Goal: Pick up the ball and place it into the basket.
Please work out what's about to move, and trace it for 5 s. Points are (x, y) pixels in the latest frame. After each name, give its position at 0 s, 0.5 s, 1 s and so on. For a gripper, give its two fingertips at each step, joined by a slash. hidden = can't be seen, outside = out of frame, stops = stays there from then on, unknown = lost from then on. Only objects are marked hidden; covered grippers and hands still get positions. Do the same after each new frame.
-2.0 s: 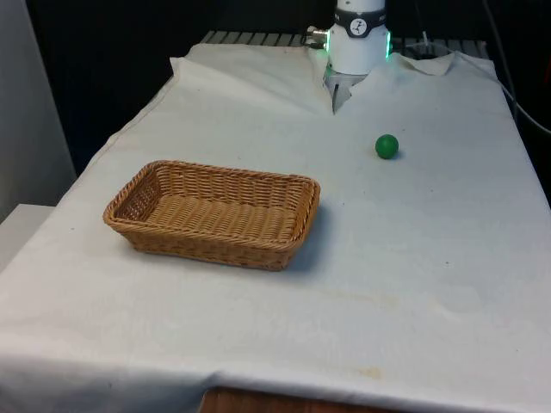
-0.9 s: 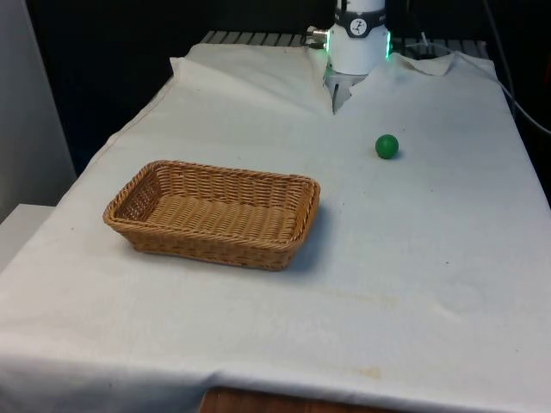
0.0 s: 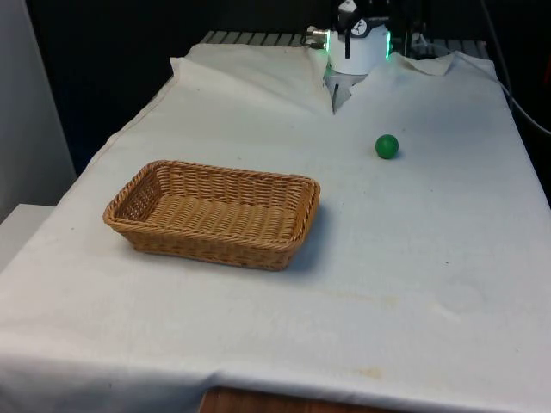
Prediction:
green ball: (387, 146) (387, 146) (387, 146) (387, 146) (387, 146) (387, 146) (386, 146) (385, 143) (386, 135) (387, 118) (380, 101)
black two-finger gripper: (348, 57)/(407, 58) (351, 84)/(408, 86) (350, 104)/(405, 106) (350, 121)/(403, 123) (350, 132)/(402, 136) (351, 139)/(402, 144) (355, 146)/(402, 150) (362, 146)/(399, 149) (368, 141)/(399, 143) (373, 126)/(402, 127) (365, 110)/(395, 110)

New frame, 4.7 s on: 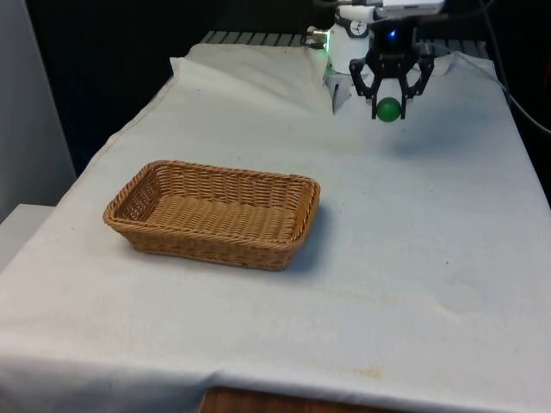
green ball: (388, 109) (375, 96) (361, 82) (333, 89) (305, 110) (286, 152) (271, 189) (267, 207) (265, 219) stops
black two-finger gripper: (374, 118)/(403, 118) (359, 105)/(390, 104) (344, 91)/(376, 90) (317, 98)/(350, 100) (288, 119)/(321, 121) (269, 159)/(302, 163) (253, 194)/(288, 198) (244, 204)/(289, 210) (238, 202)/(293, 207) (238, 179)/(299, 184) (249, 159)/(314, 161)

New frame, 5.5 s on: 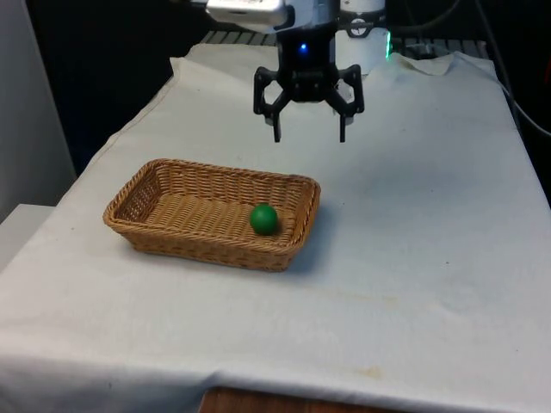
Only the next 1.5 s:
black two-finger gripper: (277, 141)/(343, 141) (303, 126)/(367, 123) (321, 109)/(385, 104) (337, 98)/(400, 91)

